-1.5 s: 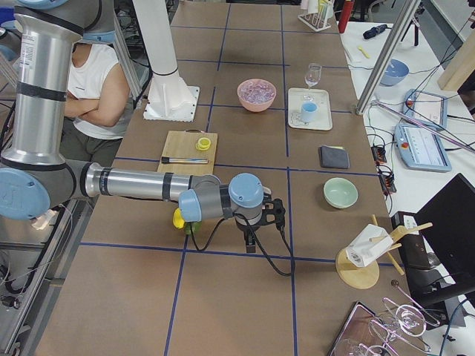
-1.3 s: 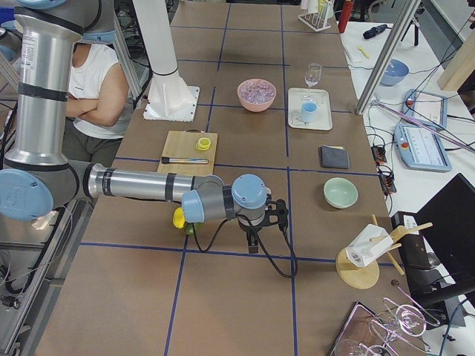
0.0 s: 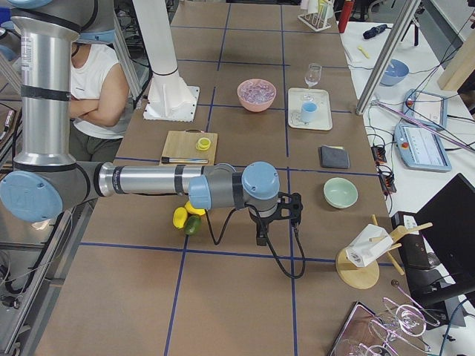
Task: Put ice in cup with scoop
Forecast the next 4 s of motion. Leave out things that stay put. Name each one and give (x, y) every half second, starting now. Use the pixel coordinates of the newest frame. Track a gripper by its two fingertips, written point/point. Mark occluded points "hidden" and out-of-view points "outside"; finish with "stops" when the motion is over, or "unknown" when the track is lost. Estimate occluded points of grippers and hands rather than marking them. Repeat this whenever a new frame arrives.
robot's right gripper: (265, 212)/(263, 238) (262, 215)/(260, 242) (262, 218)/(259, 244) (262, 222)/(259, 249) stops

